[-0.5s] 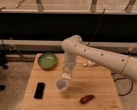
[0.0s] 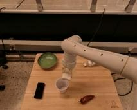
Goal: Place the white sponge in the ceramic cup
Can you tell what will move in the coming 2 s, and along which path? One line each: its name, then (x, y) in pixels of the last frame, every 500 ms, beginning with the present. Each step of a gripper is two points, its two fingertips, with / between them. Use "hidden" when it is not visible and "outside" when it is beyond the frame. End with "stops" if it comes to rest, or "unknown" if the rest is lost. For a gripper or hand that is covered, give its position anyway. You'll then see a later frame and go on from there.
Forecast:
white sponge: (67, 76) (61, 80) (62, 84) (62, 85) (62, 85)
robot's right gripper: (67, 77)/(65, 76) (62, 80)/(60, 79) (66, 84)/(59, 82) (70, 86)/(54, 81) (71, 84)/(54, 78)

